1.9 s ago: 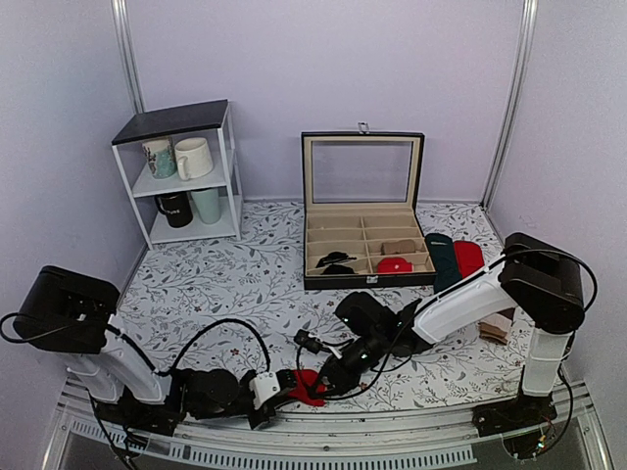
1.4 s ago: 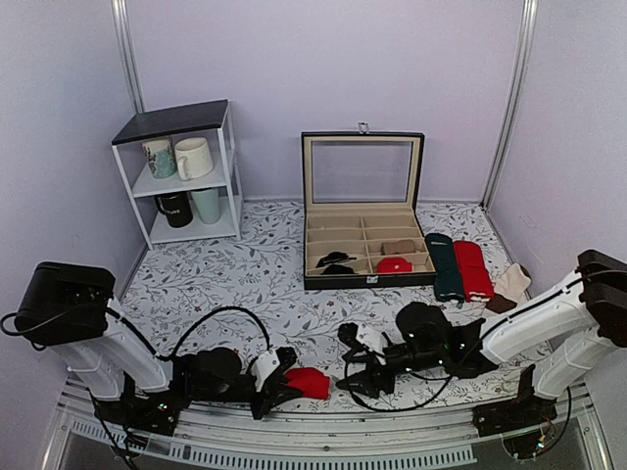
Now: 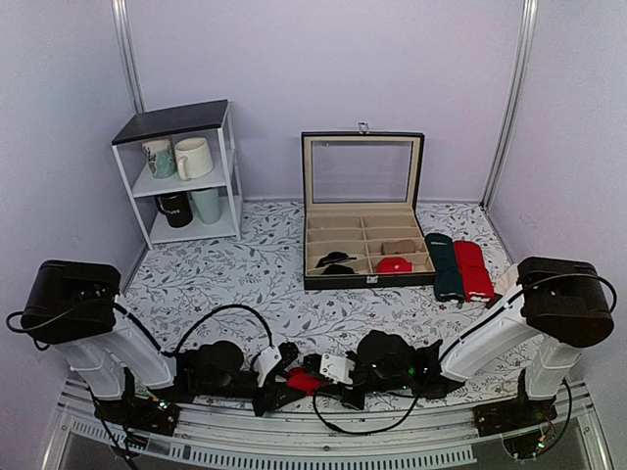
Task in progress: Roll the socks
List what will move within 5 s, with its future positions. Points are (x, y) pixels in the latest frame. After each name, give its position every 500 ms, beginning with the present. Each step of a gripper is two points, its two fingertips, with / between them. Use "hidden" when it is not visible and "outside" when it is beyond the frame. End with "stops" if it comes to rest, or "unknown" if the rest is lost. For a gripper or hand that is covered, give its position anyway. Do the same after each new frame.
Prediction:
robot's left gripper: (301, 384)/(305, 395) (283, 357)/(291, 381) (283, 377)/(291, 404) (284, 371)/(293, 399) (282, 378)/(290, 403) (285, 383)/(290, 395) (288, 385)/(291, 390) (296, 385)/(299, 390) (302, 387)/(304, 391) stops
robot's right gripper: (313, 392)/(314, 382) (309, 393)/(311, 385) (304, 391)/(306, 386) (305, 391)/(306, 386) (305, 391)/(306, 386) (305, 391)/(306, 387) (304, 390)/(307, 381) (325, 380)/(330, 360) (322, 386)/(322, 356) (318, 398)/(319, 372) (315, 395)/(318, 371)

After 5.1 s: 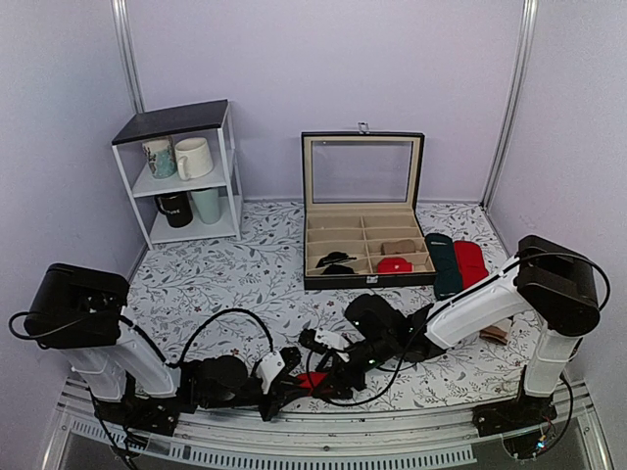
red sock bundle: (313, 384) (318, 384) (319, 385) (319, 385) (319, 385) (318, 385) (322, 347) (340, 266) (349, 235) (367, 256) (361, 261)
robot's left gripper: (304, 388)/(306, 391) (307, 388)/(309, 391) (308, 388)/(310, 392) (309, 389)/(310, 392) (309, 389)/(311, 392) (309, 389)/(311, 392) (269, 337)/(293, 372) (245, 323)/(272, 355) (247, 318)/(275, 351) (248, 322)/(276, 355) (244, 327)/(270, 360)
robot's right gripper: (313, 394)/(317, 372) (339, 388)/(342, 363) (323, 382)/(322, 351) (323, 398)/(321, 370) (323, 398)/(323, 377) (321, 392)/(321, 384) (324, 374)/(325, 367) (347, 242)/(350, 238) (351, 228)/(354, 225) (372, 260)/(376, 257) (367, 268)/(371, 264)

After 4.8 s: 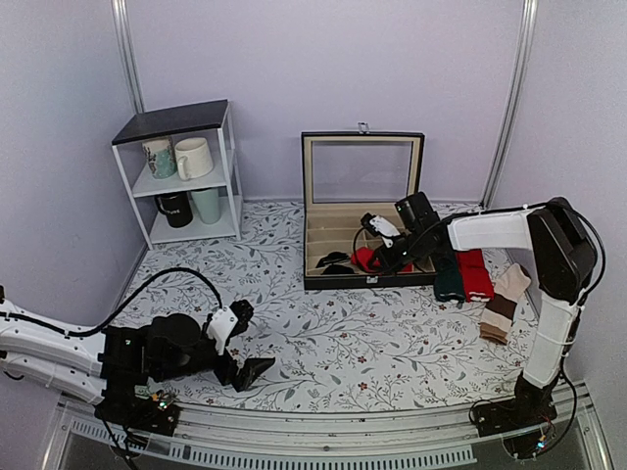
red sock bundle: (368, 258) (345, 266) (327, 287) (329, 287) (373, 240) (375, 245) (373, 252) (374, 263) (371, 268) (346, 296) (341, 274)
black compartment box with glass lid: (366, 219) (357, 223) (348, 239) (344, 248) (344, 248) (344, 248) (344, 248) (344, 248) (343, 249) (326, 271) (326, 271)
red sock roll with white marks: (394, 265) (379, 274) (364, 294) (358, 305) (358, 305) (358, 305) (358, 305) (358, 305) (354, 306) (310, 333) (310, 333)
brown sock roll: hidden hidden hidden hidden (371, 284) (371, 284) (371, 284) (371, 284) (369, 286) (334, 317) (334, 317)
black striped sock roll: (335, 258) (320, 260) (306, 274) (301, 281) (301, 281) (301, 281) (301, 281) (301, 281) (299, 282) (274, 291) (274, 291)
plain black sock roll: (338, 270) (320, 272) (303, 287) (297, 295) (297, 295) (297, 295) (297, 295) (297, 295) (295, 295) (262, 304) (262, 304)
robot's right gripper: (369, 265)/(373, 262) (348, 277)/(352, 272) (331, 295)/(335, 290) (332, 291)/(335, 287) (375, 243)/(379, 238) (378, 243)/(380, 237) (374, 252)/(376, 246) (377, 267)/(379, 261) (372, 274)/(374, 268) (346, 304)/(347, 298) (343, 268)/(346, 263)

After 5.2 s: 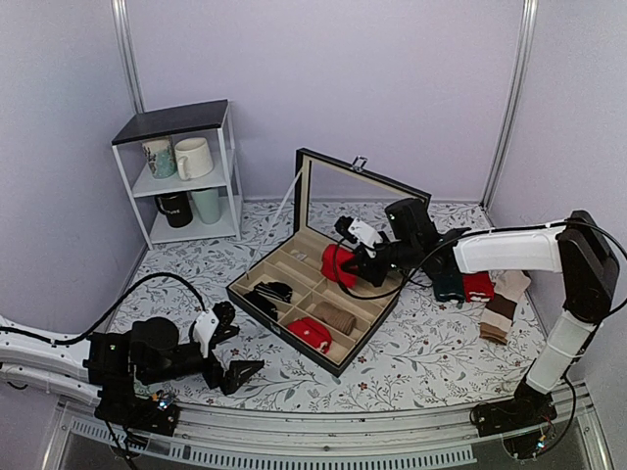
red sock bundle: (340, 265) (356, 277) (357, 283) (350, 289) (345, 292) (342, 290) (340, 296) (342, 301) (345, 289) (342, 298) (335, 294)
red sock roll with white marks: (310, 333) (310, 333) (310, 333) (303, 336) (296, 339) (296, 339) (296, 339) (296, 339) (296, 339) (294, 339) (284, 338)
brown sock roll: (334, 317) (334, 317) (334, 317) (328, 321) (321, 324) (321, 324) (321, 324) (321, 324) (321, 324) (320, 324) (310, 324)
black striped sock roll: (274, 291) (274, 291) (274, 291) (271, 292) (267, 293) (267, 293) (267, 293) (267, 293) (267, 293) (266, 292) (260, 291)
plain black sock roll: (262, 304) (262, 304) (262, 304) (257, 304) (252, 305) (252, 305) (252, 305) (252, 305) (252, 305) (251, 304) (244, 302)
robot's right gripper: (345, 264)/(348, 258) (364, 271)/(368, 265) (357, 290)/(361, 284) (350, 298)/(353, 291) (347, 297)/(351, 291) (345, 295)/(349, 288) (341, 306)/(345, 300) (344, 311)/(348, 305) (348, 291)/(353, 285) (341, 302)/(345, 296) (332, 303)/(336, 297)

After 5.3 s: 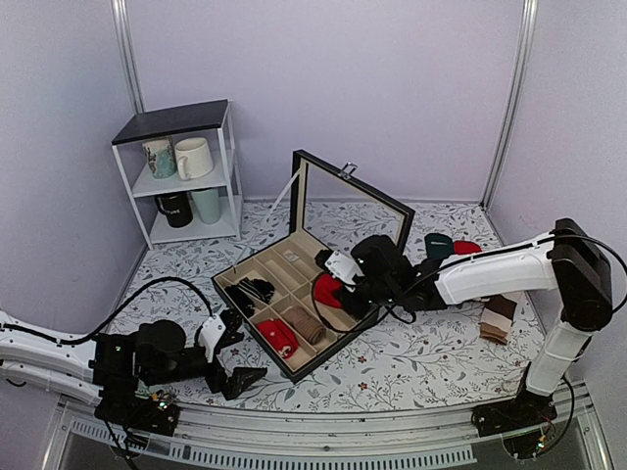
red sock bundle: (330, 292) hidden hidden hidden (338, 297) (337, 297) (337, 297) (339, 298) stops
robot's right gripper: (335, 293)/(339, 287) (345, 269)/(349, 262) (346, 282)/(350, 276) (341, 300)/(345, 294) (337, 307)/(341, 301) (334, 307)/(339, 301) (334, 305)/(343, 296) (332, 301)/(344, 291) (332, 299)/(345, 289) (320, 284)/(334, 272) (335, 314)/(358, 295)

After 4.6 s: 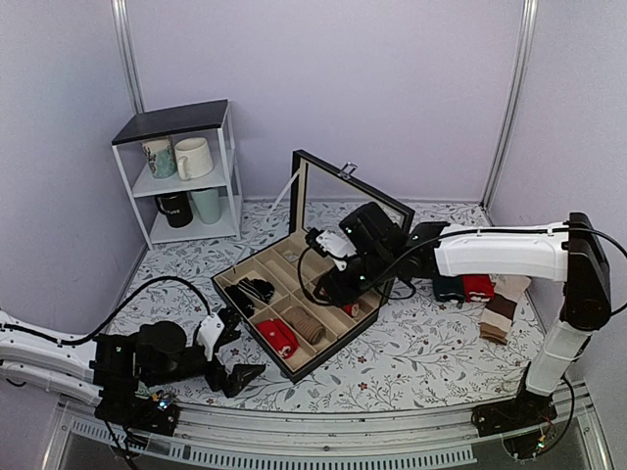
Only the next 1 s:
robot's left gripper: (239, 335)/(264, 367) (236, 334)/(263, 363) (230, 325)/(259, 352)
robot's right gripper: (316, 294)/(330, 280) (346, 323)/(374, 301) (399, 321)/(430, 316)

